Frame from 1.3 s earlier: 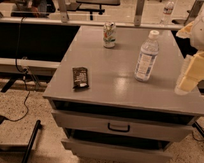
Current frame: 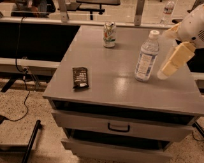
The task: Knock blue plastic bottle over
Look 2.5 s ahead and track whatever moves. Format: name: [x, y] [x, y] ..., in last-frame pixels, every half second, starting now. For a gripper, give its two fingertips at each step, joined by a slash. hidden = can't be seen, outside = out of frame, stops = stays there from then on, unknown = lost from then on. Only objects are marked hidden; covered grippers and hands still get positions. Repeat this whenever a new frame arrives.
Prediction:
clear plastic bottle with blue label: [147, 58] [146, 58] [131, 70] [106, 92] [96, 161] [57, 159]
robot gripper: [160, 76]/[163, 34] [151, 73]/[154, 34] [141, 69]/[143, 41] [132, 64]/[133, 53] [129, 65]/[130, 56] [131, 74]/[134, 46]

